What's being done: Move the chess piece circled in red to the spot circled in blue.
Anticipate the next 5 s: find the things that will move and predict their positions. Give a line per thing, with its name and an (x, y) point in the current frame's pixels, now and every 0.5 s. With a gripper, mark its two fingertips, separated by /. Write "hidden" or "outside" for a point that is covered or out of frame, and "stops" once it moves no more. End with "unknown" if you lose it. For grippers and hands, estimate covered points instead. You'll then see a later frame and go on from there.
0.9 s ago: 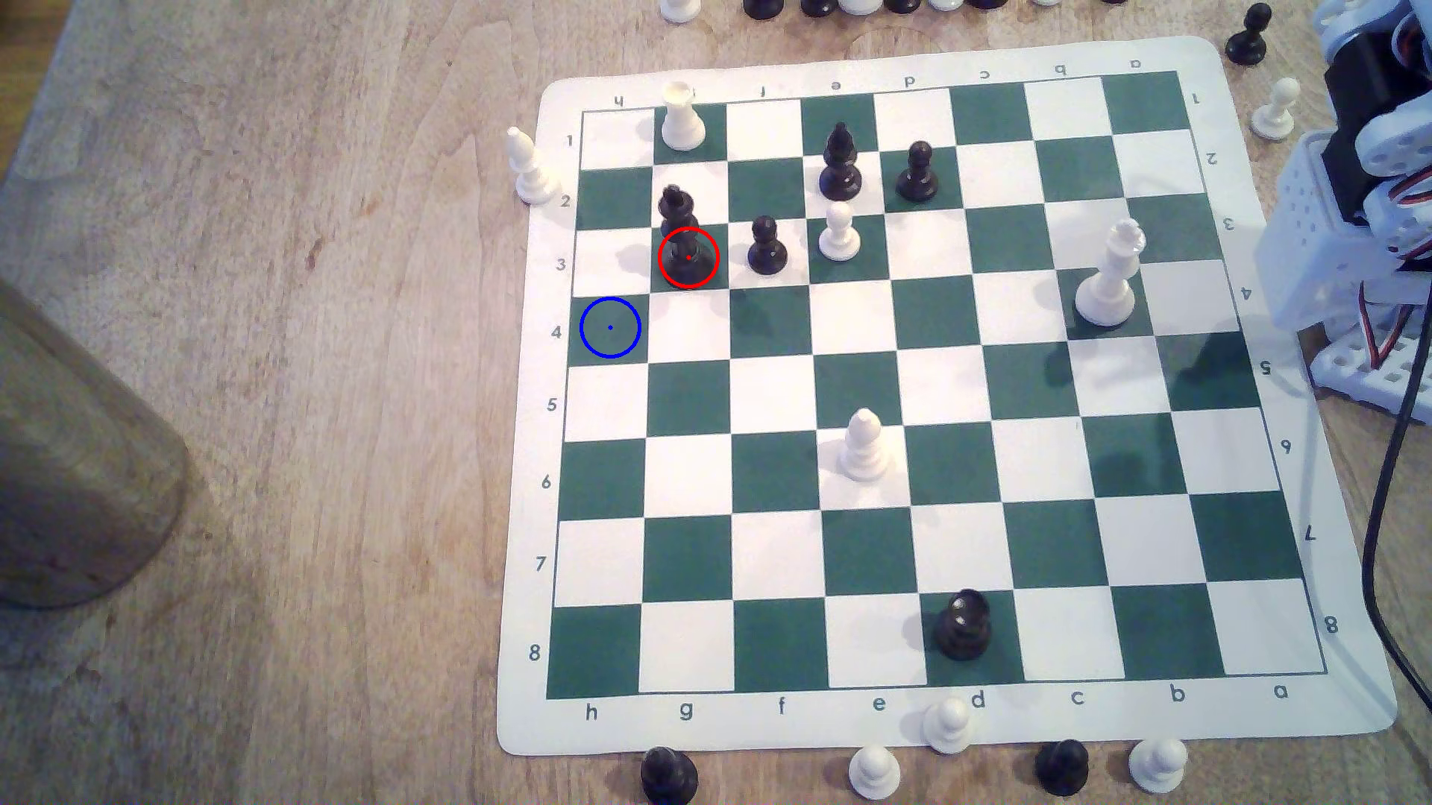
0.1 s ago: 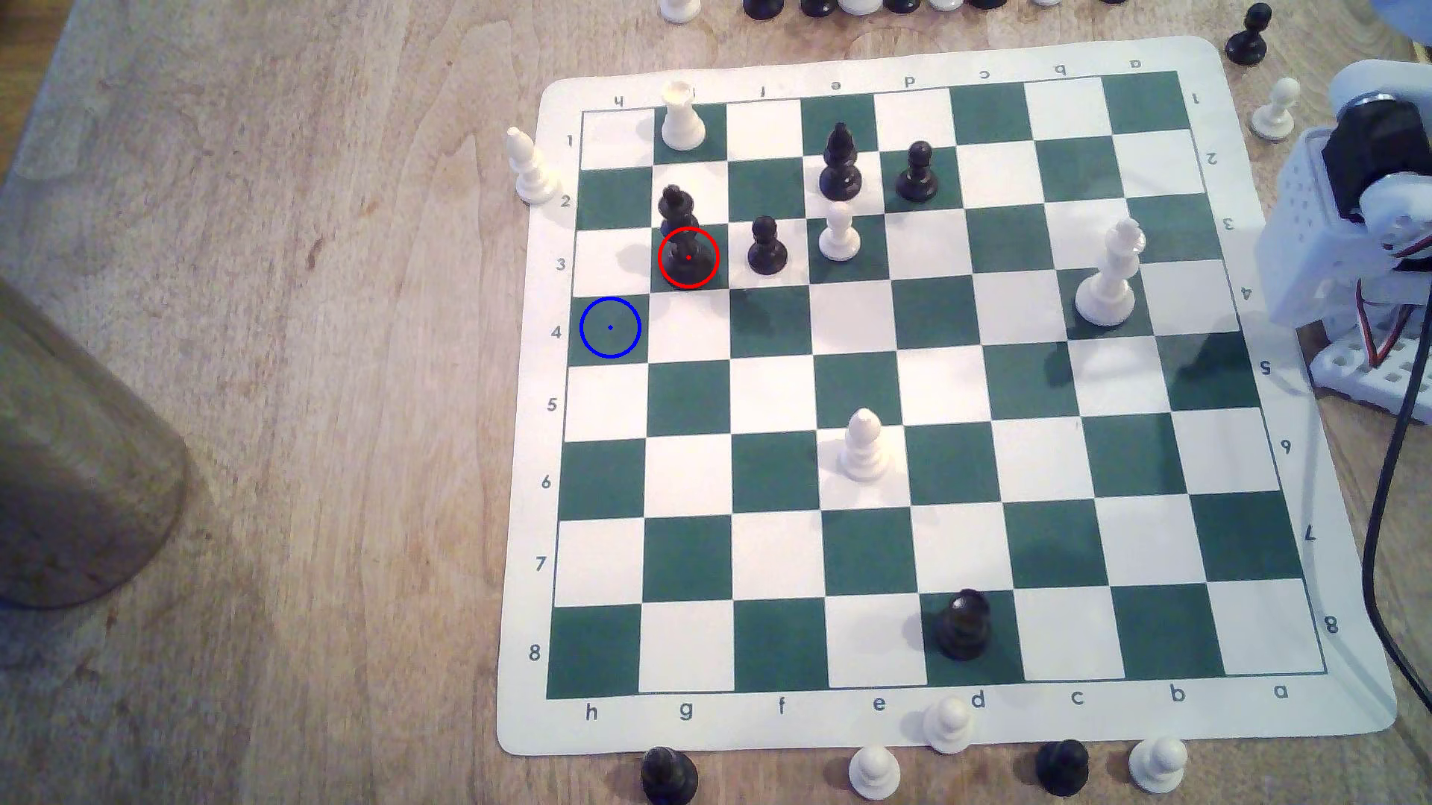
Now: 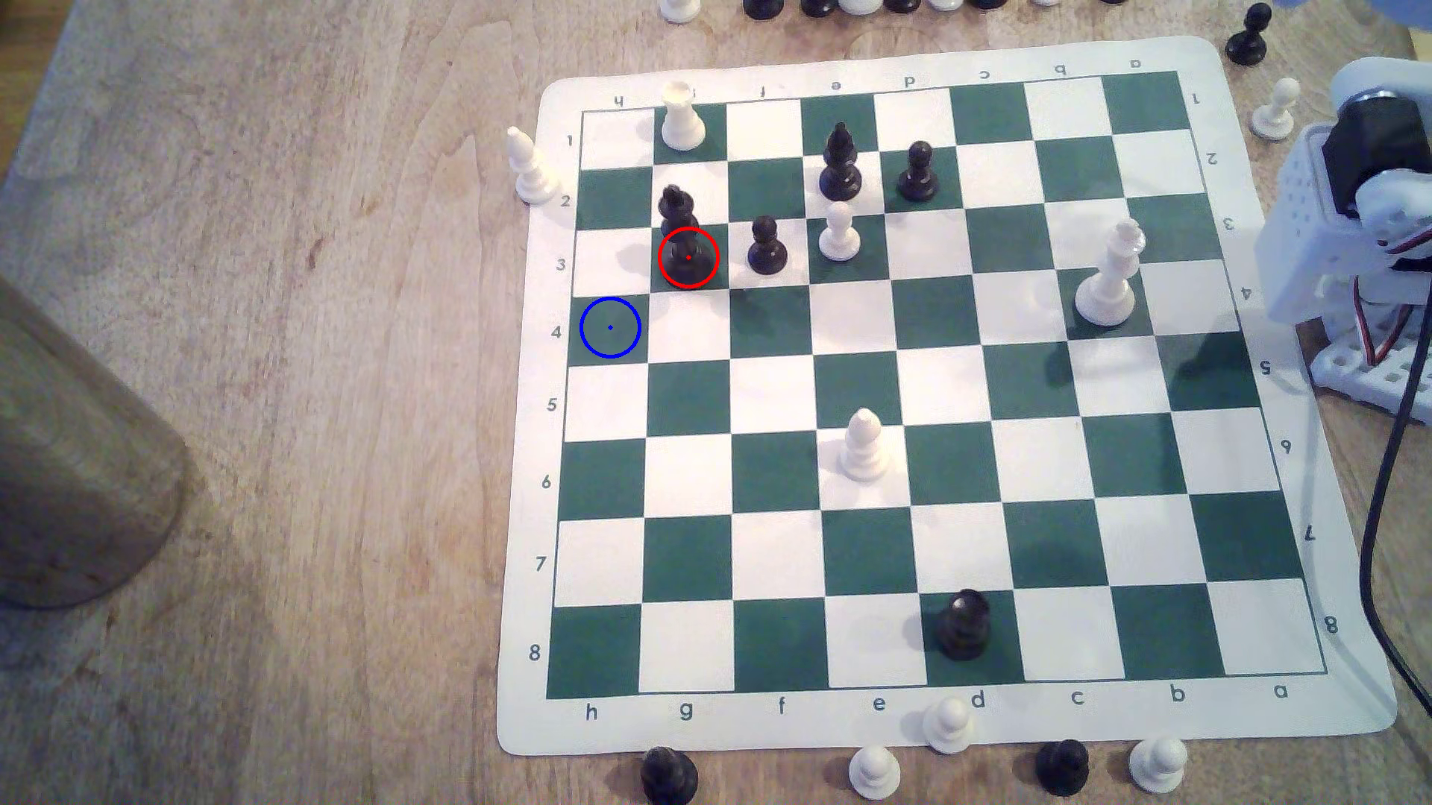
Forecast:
black chess king: (682, 237) (682, 237) (682, 237) (682, 237) (682, 237) (682, 237) (682, 237) (682, 237) (682, 235) (662, 240) (610, 258)
gripper: outside (954, 92)/(954, 91) (864, 169)/(864, 167) (752, 173)/(761, 150) (696, 189)/(713, 156) (714, 241)/(728, 210) (674, 253)/(690, 221) (669, 235)/(685, 206) (663, 233)/(673, 215) (663, 220)/(672, 203) (604, 237)/(611, 217)

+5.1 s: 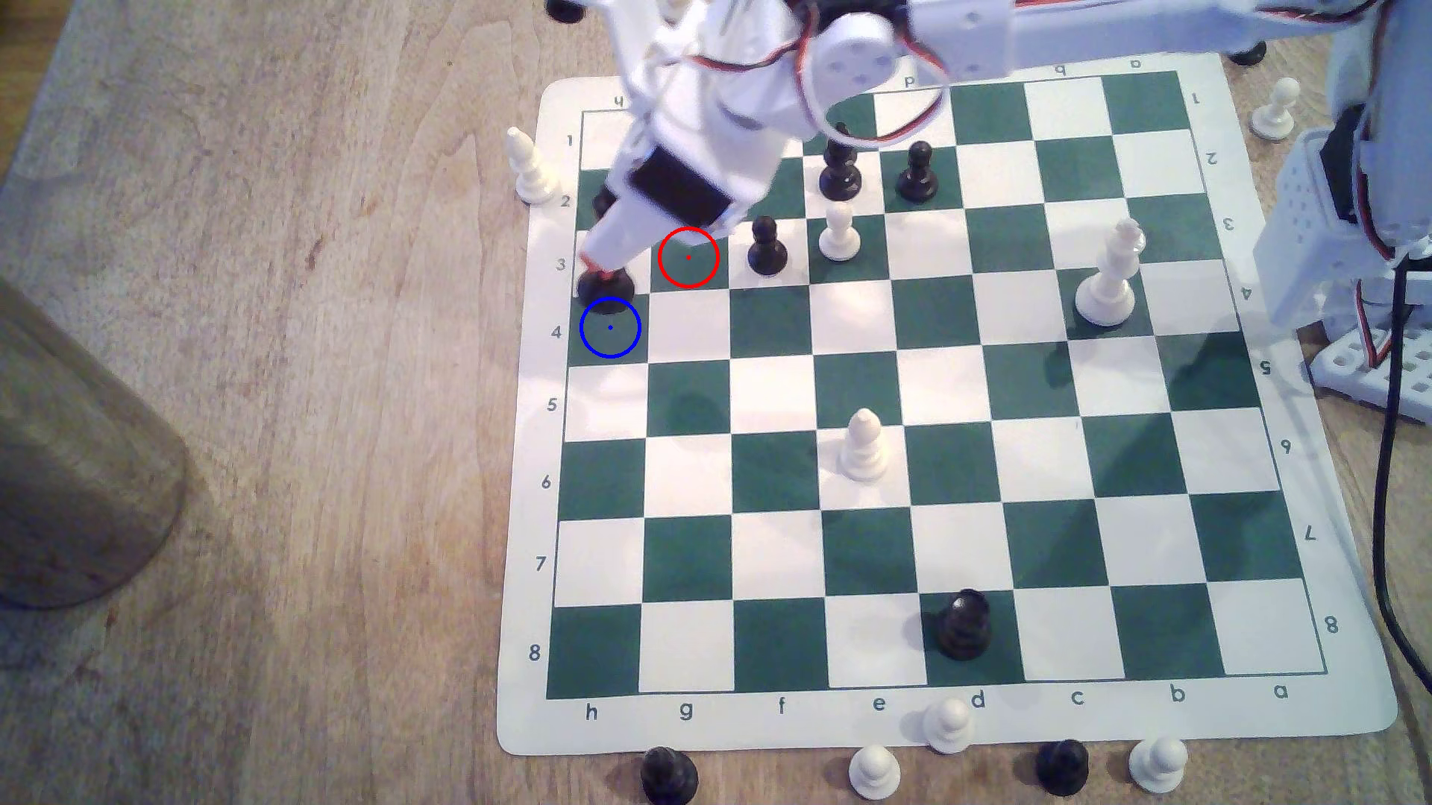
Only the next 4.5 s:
black chess king: (600, 262) (583, 296) (596, 318) (599, 311) (595, 319) (593, 318) (597, 312) (593, 309) (600, 309) (606, 313)
gripper: (595, 261)/(602, 241) (572, 314)/(579, 295) (584, 317)/(589, 297) (587, 312)/(592, 293) (586, 313)/(595, 279) (586, 311)/(596, 277) (587, 310)/(592, 291) (585, 307)/(589, 287) (591, 308)/(593, 287) (600, 319)/(601, 297)

